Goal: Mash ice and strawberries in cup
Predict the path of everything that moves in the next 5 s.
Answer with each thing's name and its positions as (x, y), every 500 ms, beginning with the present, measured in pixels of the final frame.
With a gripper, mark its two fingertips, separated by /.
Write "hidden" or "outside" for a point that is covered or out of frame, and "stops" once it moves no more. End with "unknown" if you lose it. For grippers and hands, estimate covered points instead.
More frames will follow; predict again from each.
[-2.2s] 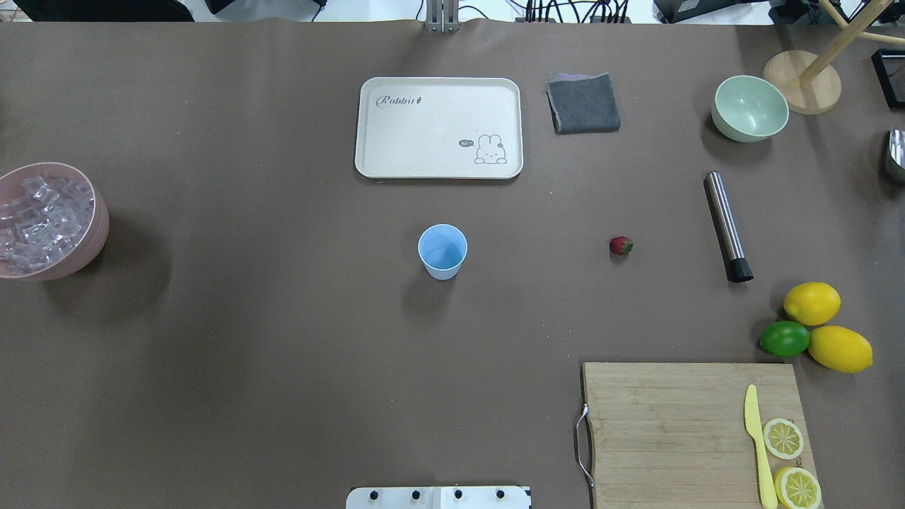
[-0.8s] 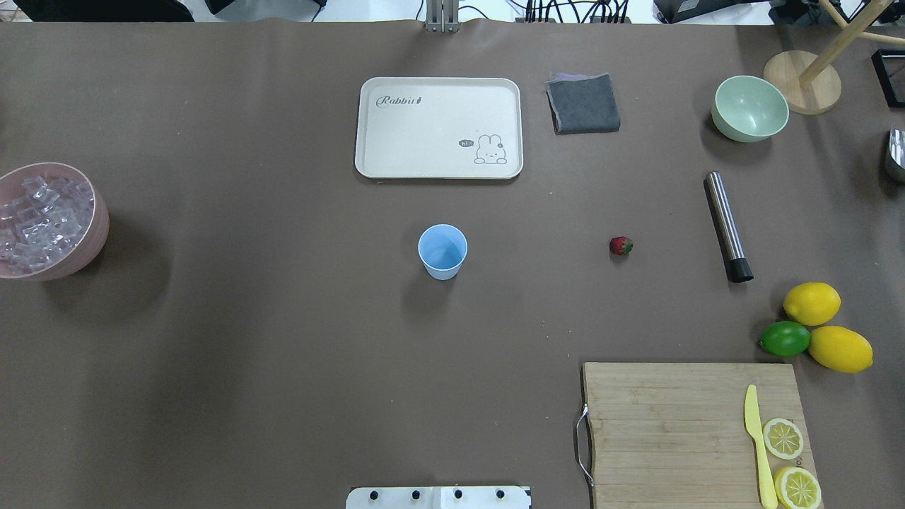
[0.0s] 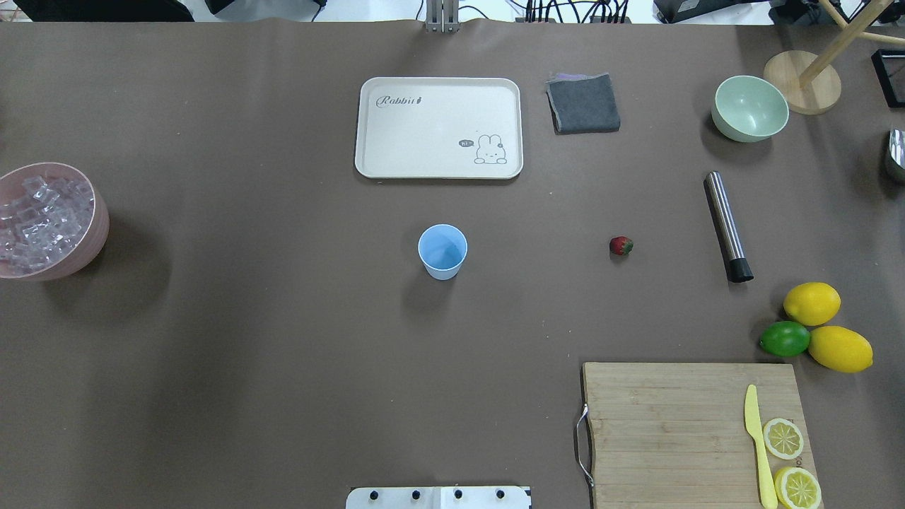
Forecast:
robot's left gripper: outside outside outside outside outside outside outside/(3, 201) outside/(45, 200) (26, 199)/(78, 195) (26, 202)/(76, 199) (29, 205)/(79, 204)

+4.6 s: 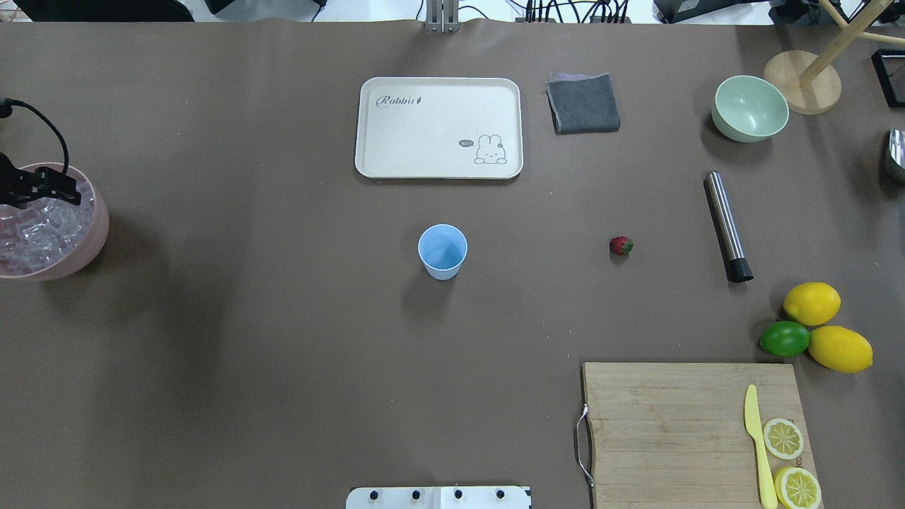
clear ice cube: (42, 216) (42, 216) (42, 216) (44, 210) (64, 175) (173, 171) (298, 197) (392, 226) (432, 240) (435, 254) (435, 259)
robot's left gripper: (27, 202)/(77, 199) (29, 206)/(78, 205) (42, 210)/(61, 210) (42, 202)/(60, 201) (35, 166)/(54, 165) (157, 157)/(175, 156) (324, 200)/(343, 197) (412, 229)/(431, 226) (423, 233)/(442, 230) (415, 232)/(452, 226) (322, 204)/(370, 198)

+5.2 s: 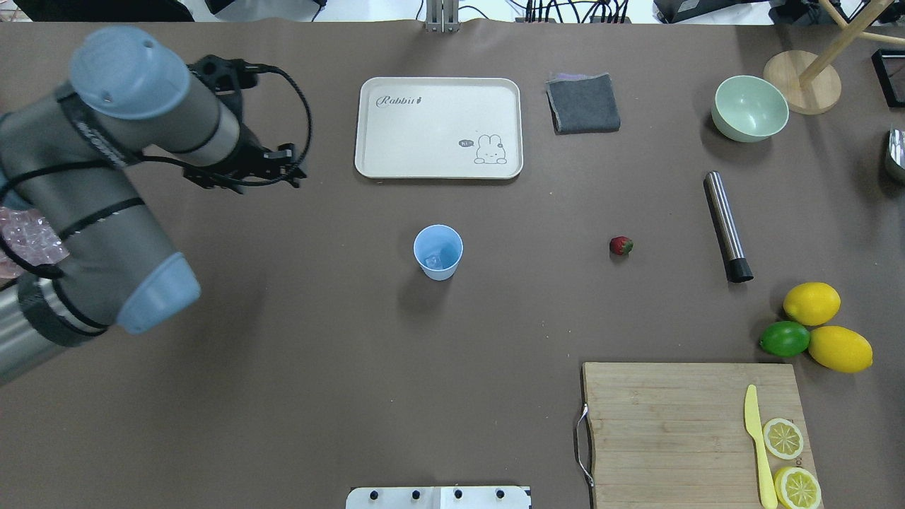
clear ice cube: (38, 243) (38, 243) (38, 243) (38, 243) (38, 243) (38, 243) (38, 243) (37, 244) (35, 245) (33, 246) (73, 229)
robot's left gripper: (249, 188)/(300, 183) (73, 178)/(131, 180) (2, 206)/(63, 205) outside/(57, 212) (1, 224)/(60, 216) outside/(54, 226) (1, 246)/(62, 233) (5, 249)/(65, 237) (14, 249)/(62, 239) (25, 242)/(49, 237) (27, 229)/(52, 225)

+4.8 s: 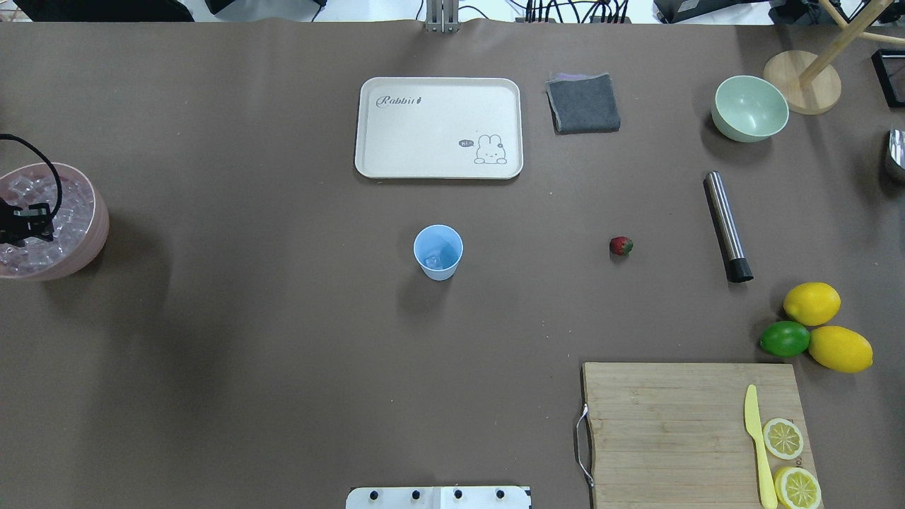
clear ice cube: (31, 243) (128, 210) (226, 181) (334, 204) (428, 229) (442, 255) stops
robot's left gripper: (24, 239)/(48, 234) (71, 190)/(95, 185) (228, 186)/(251, 181) (364, 210)/(387, 205) (419, 226)/(442, 223) (411, 232)/(460, 226) (321, 199)/(378, 196) (136, 184)/(197, 186) (27, 217)/(90, 214) (13, 233)/(72, 226) (15, 241)/(72, 230)

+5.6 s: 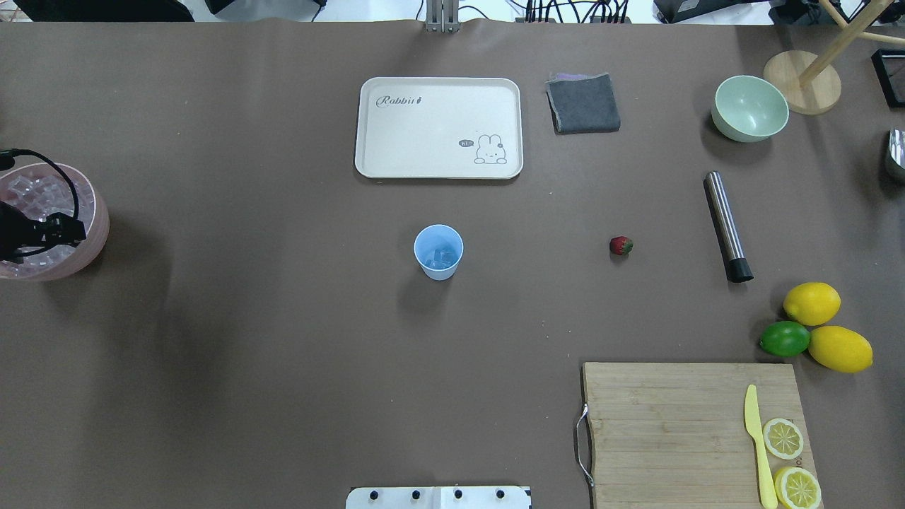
clear ice cube: (51, 252) (44, 240) (36, 228) (70, 219) (215, 216) (360, 214) (400, 226) (416, 241) (431, 255) stops
robot's left gripper: (22, 255)/(79, 243) (38, 254)/(73, 248) (30, 237)/(46, 235) (40, 199)/(56, 197) (199, 168)/(215, 166) (360, 206)/(374, 203) (412, 232)/(426, 231) (424, 241)/(440, 240) (374, 209)/(428, 205) (254, 190)/(310, 193) (207, 182)/(263, 186)
robot's right gripper: outside outside outside outside outside outside outside outside outside (742, 184)/(791, 185) (619, 240)/(665, 235)

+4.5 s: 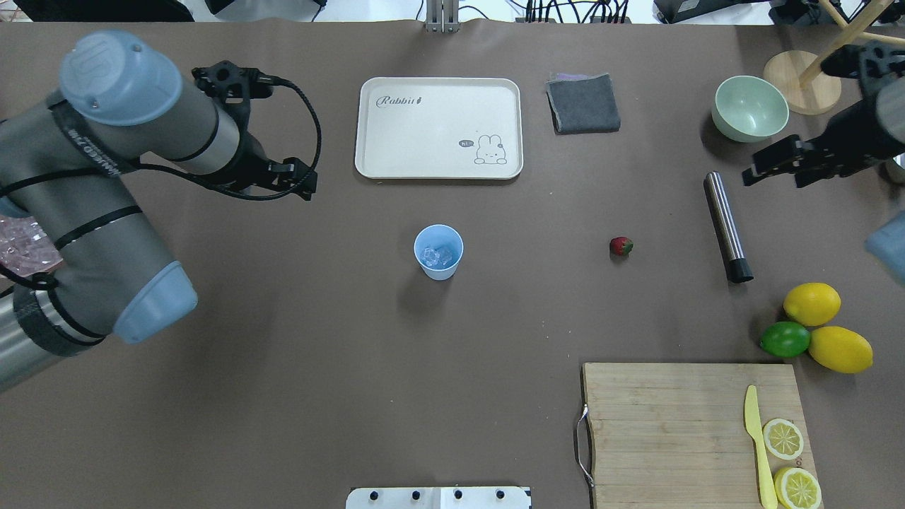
red strawberry: (621, 246) (621, 246) (621, 246) (621, 246) (617, 242) (612, 236) hidden hidden hidden (441, 259) (442, 261)
robot's left gripper: (253, 190)/(309, 193) (206, 182)/(263, 186) (194, 176)/(251, 180) (192, 175)/(250, 178) (193, 175)/(251, 178) (153, 159)/(214, 164) (50, 168)/(113, 179) (2, 166)/(67, 178) (4, 168)/(68, 179) (7, 169)/(71, 180) (11, 165)/(74, 177)
robot's right gripper: (739, 185)/(788, 186) (619, 240)/(665, 236) (602, 255)/(640, 248) (608, 252)/(640, 246) (610, 249)/(627, 246) (579, 226)/(596, 224) (492, 214)/(511, 214) (428, 230)/(449, 230) (417, 231)/(438, 231) (422, 244)/(442, 243) (432, 220)/(490, 221)

